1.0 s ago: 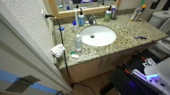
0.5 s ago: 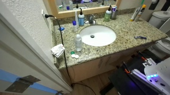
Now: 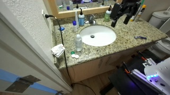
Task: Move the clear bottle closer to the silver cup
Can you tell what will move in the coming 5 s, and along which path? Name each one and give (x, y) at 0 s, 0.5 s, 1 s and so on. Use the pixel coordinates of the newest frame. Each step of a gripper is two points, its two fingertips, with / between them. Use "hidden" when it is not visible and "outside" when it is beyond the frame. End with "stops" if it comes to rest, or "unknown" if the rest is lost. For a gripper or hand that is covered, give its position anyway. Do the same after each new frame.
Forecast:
gripper: (125, 23)/(114, 26) (118, 25)/(107, 27) (98, 28)/(85, 28) (96, 30)/(83, 30) (87, 35)/(75, 33) (86, 36)/(74, 34) (84, 39)/(73, 37) (85, 39)/(74, 38) (85, 40)/(75, 38) (84, 41)/(75, 39) (82, 41)/(75, 40)

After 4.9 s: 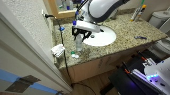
clear plastic bottle: (79, 43) (79, 42) (79, 36) (81, 16) (92, 8) (101, 2) (113, 4) (124, 7) (127, 7) (128, 7) (128, 12)
gripper: (82, 41)/(75, 40) (82, 41)/(75, 40) (82, 35)/(75, 33) (86, 14)/(77, 10) (90, 10)/(82, 6) outside (115, 3)/outside (131, 4)/outside (131, 5)/(128, 2) (131, 5)/(130, 1) (131, 9)/(130, 6)

